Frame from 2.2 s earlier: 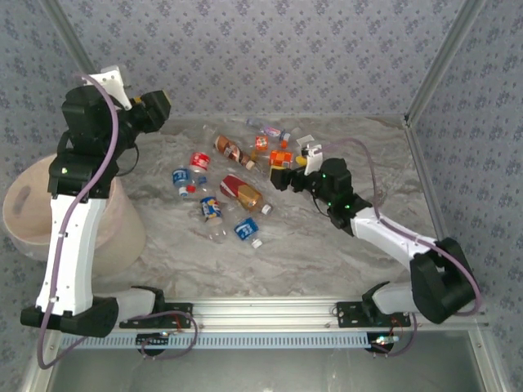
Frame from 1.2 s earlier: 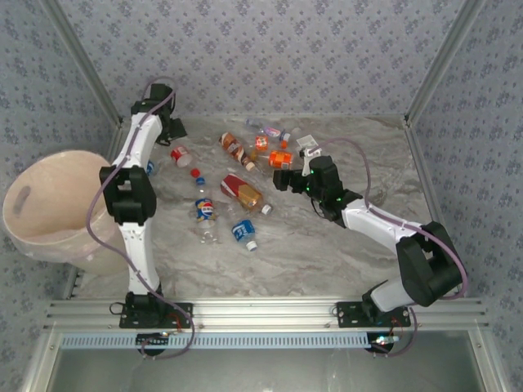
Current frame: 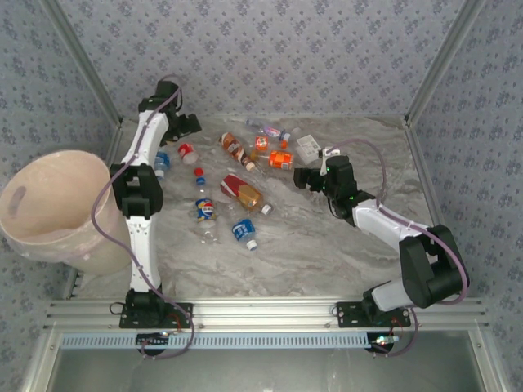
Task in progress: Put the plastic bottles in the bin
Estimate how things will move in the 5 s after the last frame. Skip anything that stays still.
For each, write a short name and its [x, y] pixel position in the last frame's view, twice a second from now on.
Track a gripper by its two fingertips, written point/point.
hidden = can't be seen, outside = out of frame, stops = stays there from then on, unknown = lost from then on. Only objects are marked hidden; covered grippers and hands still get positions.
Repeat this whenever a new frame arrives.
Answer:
blue-label water bottle: [161, 159] [171, 158] [177, 156] [186, 154] [195, 149] [166, 129] hidden hidden hidden hidden hidden
red-label cola bottle: [190, 156] [199, 152] [212, 148] stops
robot's left gripper: [170, 141]/[193, 131] [148, 148]/[171, 140] [173, 155]/[192, 150] [177, 155]/[191, 152] [188, 148]/[202, 143] [168, 110]/[186, 104] [34, 149]/[55, 134] [5, 188]/[22, 170] [20, 183]/[42, 153] [90, 145]/[116, 122] [178, 161]/[203, 148]
robot's right gripper: [299, 170]/[326, 170] [303, 168]/[331, 168] [305, 170]/[332, 171] [316, 165]/[345, 167] [319, 168]/[345, 175] [310, 155]/[332, 165] [307, 148]/[327, 156] [291, 152]/[308, 150] [285, 148]/[299, 151] [281, 170]/[302, 175] [259, 206]/[280, 199]

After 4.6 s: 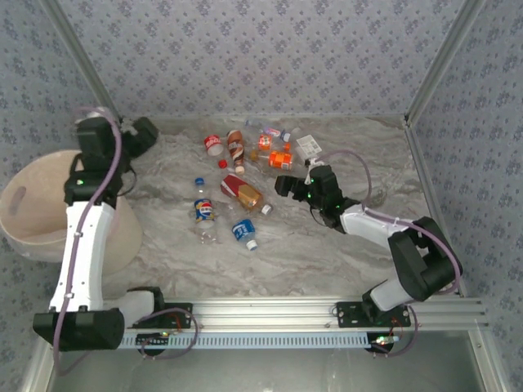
red and gold label bottle: [244, 194] [245, 192] [246, 190] [249, 188] [250, 181] [246, 163] [241, 164] [234, 160] [193, 142] [151, 124] [86, 149]
robot's left gripper: [120, 145]/[145, 125] [182, 166]/[205, 153] [180, 174]/[203, 160] [189, 177]/[212, 163] [207, 170]/[226, 157] [229, 162]/[246, 160] [227, 157]/[246, 158] [242, 155]/[251, 158] [222, 147]/[236, 147] [141, 120]/[165, 116] [23, 148]/[49, 133]
robot's right gripper: [279, 180]/[303, 183] [252, 205]/[273, 195] [241, 197]/[259, 184] [251, 200]/[268, 190] [252, 194]/[268, 186] [238, 179]/[252, 175] [233, 184]/[243, 179] [236, 184]/[245, 178] [250, 179]/[268, 168] [299, 168]/[328, 168] [309, 165]/[339, 168]

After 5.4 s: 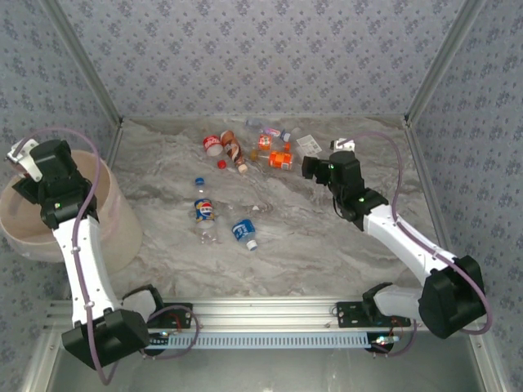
red and gold label bottle: [29, 178] hidden hidden [80, 212] [80, 212] [80, 212] [80, 212] [80, 212] [80, 212] [80, 212] hidden
Pepsi bottle with blue cap: [204, 211] [204, 211] [204, 211] [204, 211] [204, 211] [204, 211] [200, 202] [194, 191] [173, 174] [123, 151] [63, 150]
robot's left gripper: [23, 182]/[44, 165] [28, 184]/[55, 157] [58, 172]/[83, 145] [147, 150]/[177, 134] [193, 182]/[222, 173] [191, 211]/[214, 205] [197, 209]/[214, 205] [195, 201]/[208, 197] [174, 163]/[189, 158] [114, 140]/[133, 133] [38, 146]/[60, 132]
robot's right gripper: [311, 158]/[341, 162] [303, 158]/[332, 160] [301, 159]/[330, 161] [301, 161]/[329, 165] [303, 165]/[331, 168] [304, 168]/[332, 172] [306, 165]/[334, 169] [308, 167]/[336, 171] [289, 166]/[317, 162] [265, 175]/[290, 163] [261, 173]/[286, 160]

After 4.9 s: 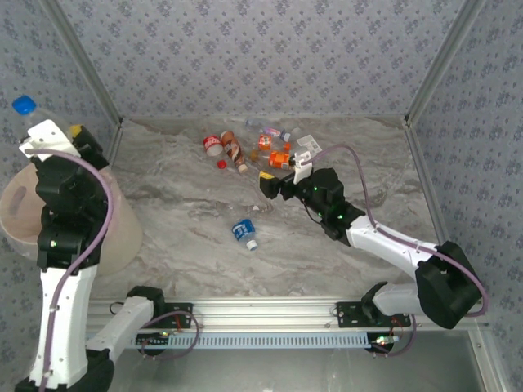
Pepsi bottle with blue cap: [64, 148] [60, 159] hidden hidden [87, 211] stops
blue-label water bottle: [241, 227] [241, 227] [241, 227] [241, 227] [241, 227] [241, 227] [241, 227] [241, 228] [241, 228] [242, 225] [237, 206]
robot's left gripper: [51, 142]/[74, 129] [35, 161]/[54, 145] [66, 171]/[87, 149] [72, 167]/[97, 142] [124, 150]/[155, 132] [199, 179]/[228, 169] [219, 214]/[247, 206] [224, 230]/[250, 221] [227, 229]/[249, 221] [232, 223]/[249, 217] [229, 201]/[246, 199]
robot's right gripper: [262, 173]/[287, 160] [260, 173]/[285, 160] [260, 173]/[286, 160] [262, 173]/[288, 160] [278, 172]/[306, 169] [302, 182]/[329, 185] [312, 185]/[339, 190] [312, 187]/[339, 192] [313, 187]/[340, 193] [312, 186]/[339, 192] [290, 187]/[314, 184]

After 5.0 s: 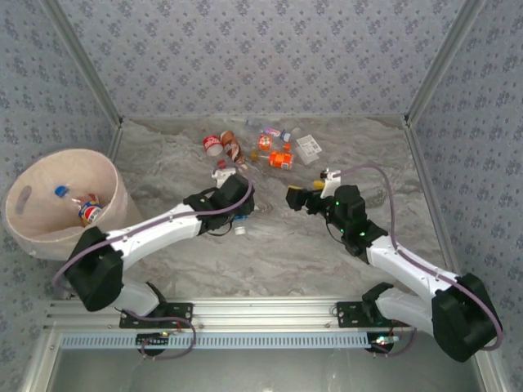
blue-label water bottle: [237, 206] [204, 179] [166, 149] hidden hidden hidden hidden hidden hidden hidden hidden
robot's left gripper: [229, 201]/[246, 198] [196, 174]/[214, 170] [146, 137]/[168, 132] [42, 157]/[64, 143] [15, 198]/[33, 181] [8, 214]/[33, 188] [22, 204]/[50, 174] [91, 152]/[121, 131] [167, 140]/[192, 131] [172, 147]/[197, 139] [173, 149]/[198, 142]
robot's right gripper: [289, 187]/[313, 184] [273, 182]/[295, 172] [264, 177]/[283, 168] [261, 172]/[280, 163] [260, 166]/[279, 157] [259, 166]/[278, 157] [262, 163]/[283, 158] [276, 156]/[300, 154] [271, 160]/[288, 147] [273, 156]/[284, 141] [277, 170]/[286, 156]

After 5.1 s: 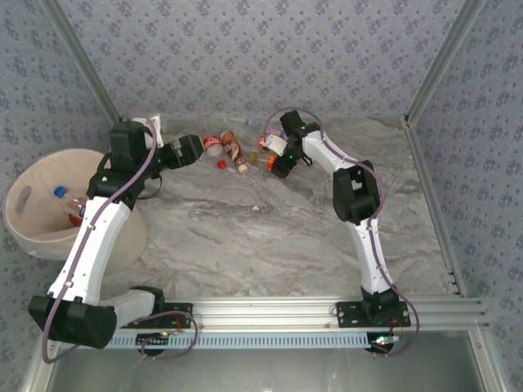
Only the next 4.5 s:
orange-label bottle with gold cap: [272, 162] [271, 163] [274, 159] [272, 169] [264, 175] [258, 175] [257, 173] [245, 166] [213, 158] [153, 151]
robot's left gripper: [173, 150]/[199, 142] [176, 152]/[201, 144] [189, 156]/[212, 147] [225, 168]/[246, 160] [248, 175]/[267, 167] [259, 173]/[271, 168] [260, 173]/[271, 169] [251, 161]/[262, 158] [215, 148]/[228, 146] [145, 140]/[165, 137]
robot's right gripper: [277, 172]/[286, 158] [277, 174]/[283, 162] [277, 174]/[288, 165] [269, 189]/[280, 186] [258, 191]/[268, 189] [252, 190]/[262, 188] [250, 191]/[262, 187] [260, 195]/[280, 181] [289, 164]/[318, 158] [301, 162]/[331, 163]

